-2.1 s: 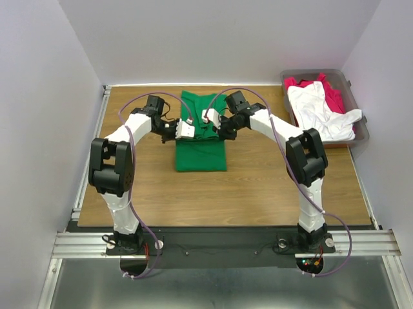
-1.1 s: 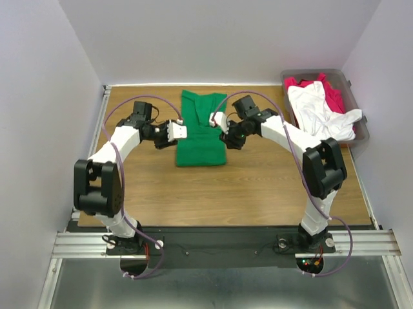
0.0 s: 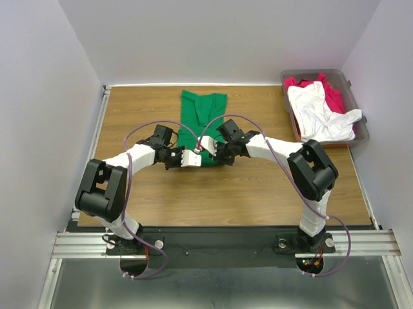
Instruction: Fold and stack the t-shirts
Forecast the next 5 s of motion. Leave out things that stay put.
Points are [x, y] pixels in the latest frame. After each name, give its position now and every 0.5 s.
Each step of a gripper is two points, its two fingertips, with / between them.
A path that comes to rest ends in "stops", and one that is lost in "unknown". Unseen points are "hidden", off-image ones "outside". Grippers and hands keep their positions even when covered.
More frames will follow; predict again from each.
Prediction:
green t-shirt: [202, 129] [203, 129] [211, 162] [214, 173] [213, 178] [212, 183] [212, 184] [212, 185] [212, 186] [212, 184] [212, 180]
robot's left gripper: [183, 163]/[183, 163] [185, 156]/[185, 156] [185, 193]/[185, 193] [191, 167]/[191, 167] [192, 144]/[192, 144] [192, 165]/[192, 165] [196, 158]/[195, 169] [211, 163]/[210, 172] [214, 170]/[214, 170] [219, 164]/[219, 164] [217, 161]/[217, 161]
robot's right gripper: [220, 162]/[220, 162] [227, 153]/[227, 153] [237, 187]/[237, 187] [239, 161]/[239, 161] [235, 150]/[235, 150] [233, 171]/[233, 171] [231, 153]/[232, 150] [218, 160]/[220, 159] [213, 166]/[213, 166] [211, 168]/[211, 168] [210, 165]/[212, 164]

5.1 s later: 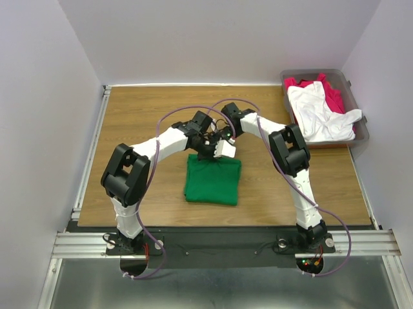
green t-shirt: [212, 180] [212, 176] [213, 174] [216, 164] [220, 156] [222, 155] [220, 153] [218, 153] [216, 153] [216, 151] [217, 148]
robot's left gripper: [217, 160]/[217, 160] [210, 131]/[210, 138] [207, 161]/[209, 163] [196, 146]/[197, 146] [210, 135]/[212, 136] [213, 164]/[214, 163] [210, 158]/[211, 158] [201, 167]/[203, 167] [200, 150]/[202, 150] [205, 135]/[206, 134] [181, 108]/[192, 109]
robot's right gripper: [210, 161]/[212, 159] [229, 116]/[238, 111] [219, 158]/[222, 158] [223, 142]/[225, 143] [226, 141]/[229, 142] [231, 163]/[233, 164] [227, 156]/[228, 157] [224, 177]/[226, 177] [225, 152]/[226, 152] [227, 143]/[229, 143] [228, 129]/[235, 129]

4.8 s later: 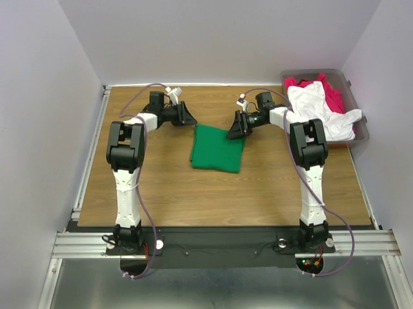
green t-shirt: [217, 148] [217, 148] [217, 148] [217, 147] [164, 128] [141, 116] [135, 111] [129, 110] stops
robot's left gripper: [194, 123]/[197, 122] [210, 101]/[227, 111] [213, 138]/[228, 147] [208, 147]/[216, 151] [154, 129]/[163, 132] [131, 117]/[138, 120] [126, 112]/[134, 116] [121, 112]/[128, 115] [115, 111]/[127, 116] [108, 114]/[124, 119] [117, 136]/[131, 139]
robot's right gripper: [226, 137]/[230, 138] [247, 113]/[259, 111] [258, 131]/[273, 132] [259, 131]/[274, 131] [258, 132]/[273, 132] [257, 134]/[272, 135] [257, 135]/[271, 136] [258, 136]/[273, 137] [258, 133]/[273, 134] [258, 131]/[273, 131] [259, 130]/[274, 130]

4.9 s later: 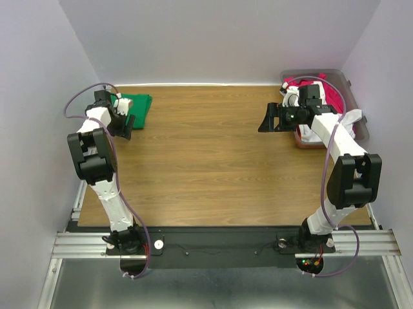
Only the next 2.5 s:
green t-shirt: [127, 111] [128, 109] [130, 103] [131, 100] stops
robot's left gripper: [115, 135]/[130, 138] [118, 126]/[132, 129] [120, 118]/[134, 119] [122, 117]/[136, 118] [117, 86]/[137, 91] [141, 134]/[160, 141]
robot's right gripper: [259, 130]/[274, 130] [259, 131]/[274, 131] [259, 133]/[274, 133] [258, 133]/[273, 134] [265, 121]/[282, 120] [268, 147]/[285, 146]

